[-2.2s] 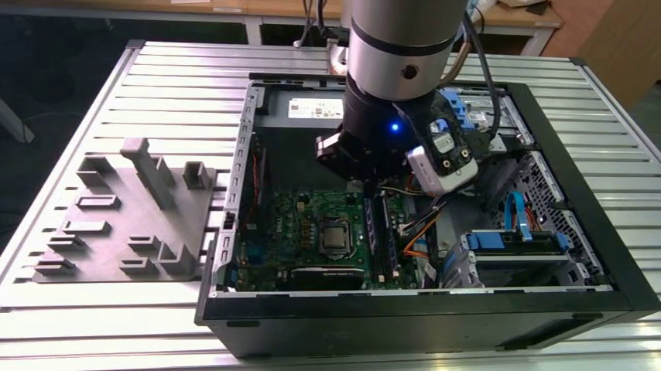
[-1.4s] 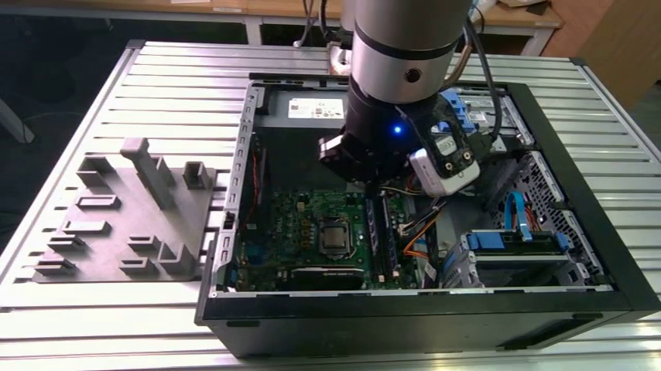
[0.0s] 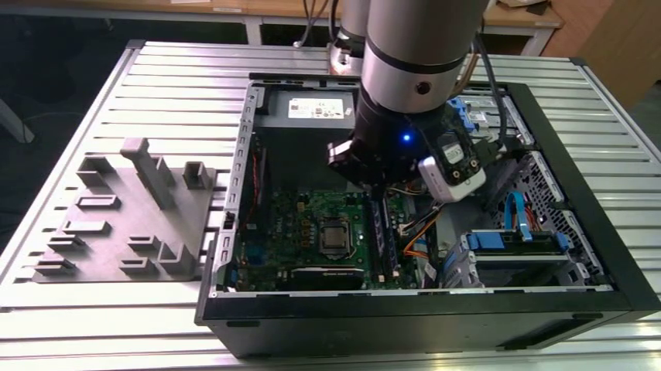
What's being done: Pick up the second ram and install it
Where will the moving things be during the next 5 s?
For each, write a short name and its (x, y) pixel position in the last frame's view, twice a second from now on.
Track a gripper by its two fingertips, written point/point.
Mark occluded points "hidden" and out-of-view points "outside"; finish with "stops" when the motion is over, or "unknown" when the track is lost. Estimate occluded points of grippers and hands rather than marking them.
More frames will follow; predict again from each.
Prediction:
gripper: (379, 201)/(379, 201) (379, 202)/(379, 202) (381, 203)/(381, 203) (381, 203)/(381, 203) (381, 206)/(381, 206) (382, 209)/(382, 209) (384, 211)/(384, 211) (386, 213)/(386, 213) stops

